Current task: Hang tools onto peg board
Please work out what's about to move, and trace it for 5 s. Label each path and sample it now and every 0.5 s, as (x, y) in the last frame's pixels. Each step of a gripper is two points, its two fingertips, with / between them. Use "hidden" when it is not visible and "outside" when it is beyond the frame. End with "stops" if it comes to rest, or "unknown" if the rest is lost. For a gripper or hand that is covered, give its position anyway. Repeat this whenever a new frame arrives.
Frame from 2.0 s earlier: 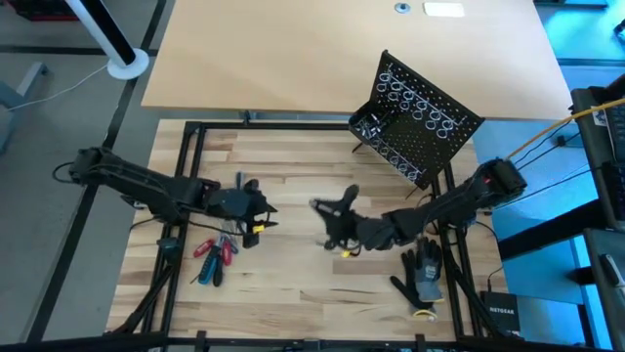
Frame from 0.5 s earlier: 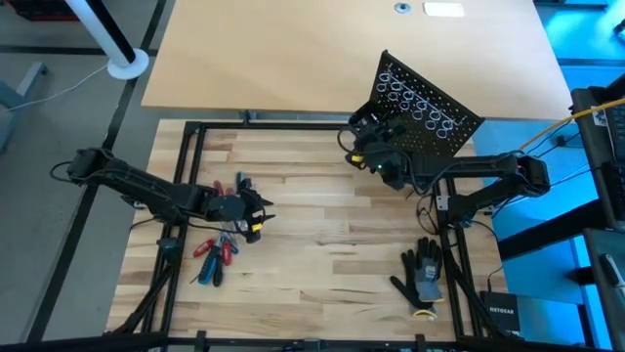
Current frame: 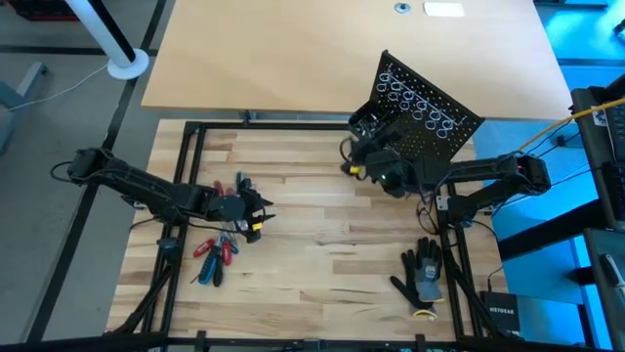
small metal bit: hidden hidden hidden hidden hidden hidden hidden (289, 231) (299, 222) (301, 219) (301, 217)
robot's left gripper: (273, 204)/(275, 214) (261, 208)/(264, 217) (243, 214)/(249, 221) (246, 219)/(250, 225) (244, 225)/(248, 230) (246, 228)/(248, 230) (266, 228)/(266, 231) (290, 228)/(290, 231) (299, 221)/(299, 224) (301, 218)/(301, 221) (302, 216)/(302, 219)
robot's right gripper: (349, 138)/(361, 127) (326, 221)/(329, 206) (323, 232)/(326, 217) (322, 232)/(326, 218) (322, 232)/(326, 218) (322, 232)/(326, 218) (322, 234)/(325, 220) (313, 232)/(316, 217) (301, 228)/(304, 213) (298, 225)/(301, 210) (294, 223)/(297, 209)

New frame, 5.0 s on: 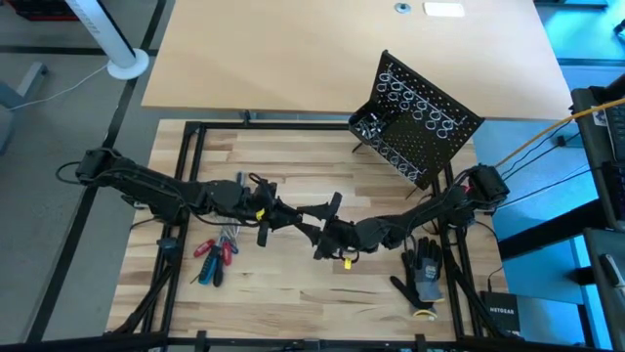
small metal bit: (301, 217) (301, 216) (300, 216) (301, 207) (312, 186) (342, 140) (372, 121) stops
robot's left gripper: (302, 216)/(302, 219) (302, 216)/(302, 219) (302, 215)/(302, 220) (292, 205)/(292, 212) (273, 195)/(274, 202) (268, 201)/(269, 207) (268, 200)/(269, 205) (268, 200)/(269, 206) (268, 200)/(269, 206) (266, 202)/(268, 207) (253, 198)/(256, 203)
robot's right gripper: (294, 223)/(297, 209) (293, 219)/(296, 209) (294, 217)/(295, 211) (297, 209)/(299, 203) (311, 186)/(315, 181) (340, 138)/(345, 134) (357, 130)/(362, 127) (362, 122)/(368, 119) (356, 126)/(370, 118) (332, 189)/(340, 173) (327, 238)/(332, 221)

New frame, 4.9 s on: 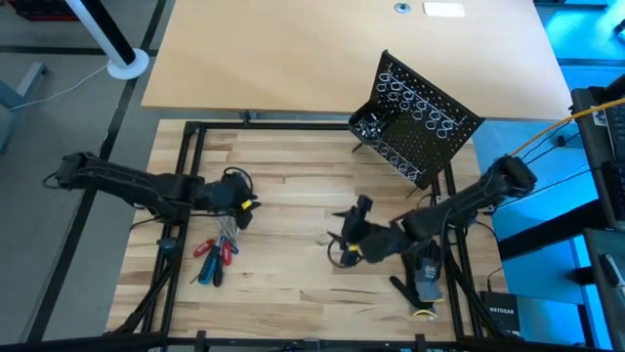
black-handled screwdriver: (241, 202) (241, 202) (241, 202) (238, 203) (253, 200) (273, 201) (287, 205) (289, 207) (292, 215) (295, 216) (298, 214)
robot's left gripper: (257, 197)/(260, 203) (246, 201)/(251, 207) (238, 196)/(246, 203) (242, 202)/(249, 210) (257, 199)/(261, 204) (283, 193)/(284, 200) (293, 202)/(292, 212) (297, 207)/(295, 217) (302, 213)/(300, 224) stops
robot's right gripper: (327, 232)/(333, 215) (328, 247)/(332, 231) (328, 246)/(332, 230) (328, 246)/(332, 230) (328, 242)/(334, 225) (325, 234)/(333, 219) (302, 226)/(307, 208) (295, 221)/(299, 200) (287, 220)/(291, 200) (285, 223)/(287, 209) (289, 215)/(292, 204)

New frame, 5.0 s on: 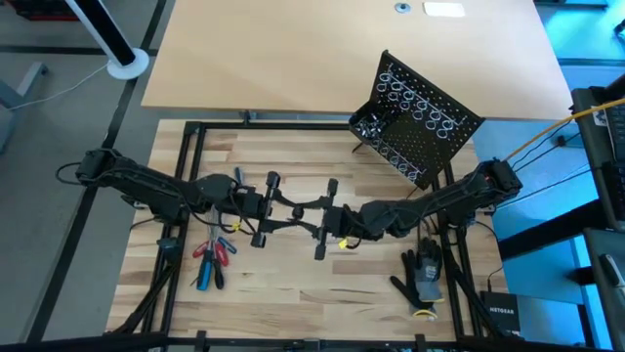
black-handled screwdriver: (298, 214) (370, 161) (414, 124) (432, 108) (450, 92) (462, 84) (465, 83) (459, 85) (453, 85) (450, 84) (441, 96)
robot's left gripper: (302, 211)/(299, 225) (289, 194)/(288, 210) stops
robot's right gripper: (289, 215)/(292, 204) (360, 154)/(368, 145) (407, 118)/(418, 112) (435, 86)/(446, 80) (450, 66)/(463, 62) (451, 71)/(464, 67) (458, 68)/(471, 64) (446, 73)/(459, 69) (447, 68)/(459, 65) (444, 70)/(457, 67) (436, 83)/(448, 81)

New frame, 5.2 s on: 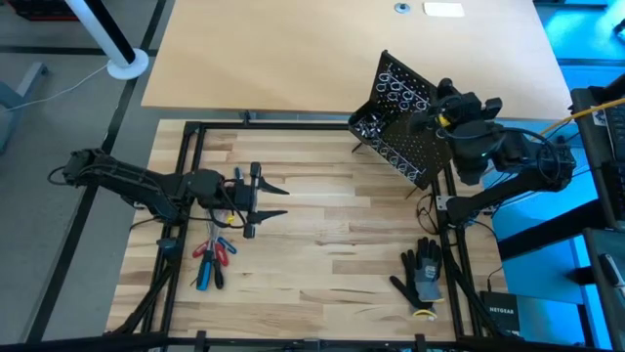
robot's left gripper: (289, 194)/(288, 210) (289, 194)/(288, 210) (289, 194)/(288, 210) (289, 194)/(288, 210) (289, 194)/(288, 211) (289, 196)/(288, 212) (289, 197)/(288, 213) (288, 191)/(288, 206) (282, 190)/(283, 204) (241, 191)/(249, 199) (232, 179)/(242, 184)
robot's right gripper: (433, 87)/(445, 84) (432, 88)/(444, 85) (425, 96)/(439, 90) (428, 92)/(444, 86) (425, 87)/(445, 77) (381, 121)/(395, 104) (348, 204)/(355, 184) (347, 214)/(356, 197) (342, 230)/(350, 216) (332, 244)/(339, 230) (332, 244)/(339, 230)

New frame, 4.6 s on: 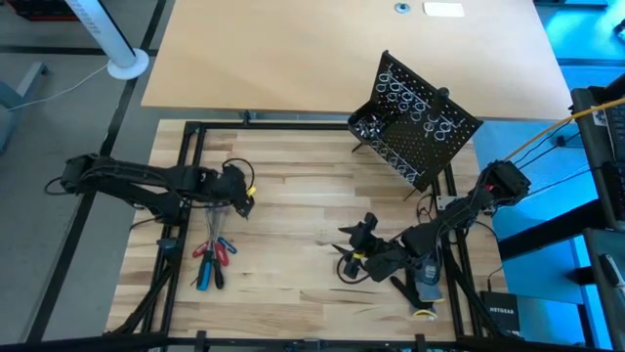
gray-handled screwdriver: (242, 186) (243, 186) (244, 186) (245, 186) (246, 188) (246, 186) (248, 185) (288, 202) (292, 220) stops
robot's left gripper: (239, 188)/(247, 195) (232, 178)/(242, 184) (240, 179)/(248, 183) (241, 178)/(248, 183) (236, 178)/(246, 183) (242, 178)/(250, 182) (257, 181)/(261, 183) (296, 196)/(297, 201) (296, 221)/(294, 228) stops
robot's right gripper: (332, 244)/(339, 230) (333, 244)/(339, 230) (333, 245)/(339, 230) (333, 245)/(339, 231) (332, 248)/(339, 234) (332, 248)/(339, 234) (331, 246)/(337, 232) (327, 241)/(333, 226) (311, 237)/(314, 218) (292, 236)/(293, 216) (286, 230)/(288, 213)

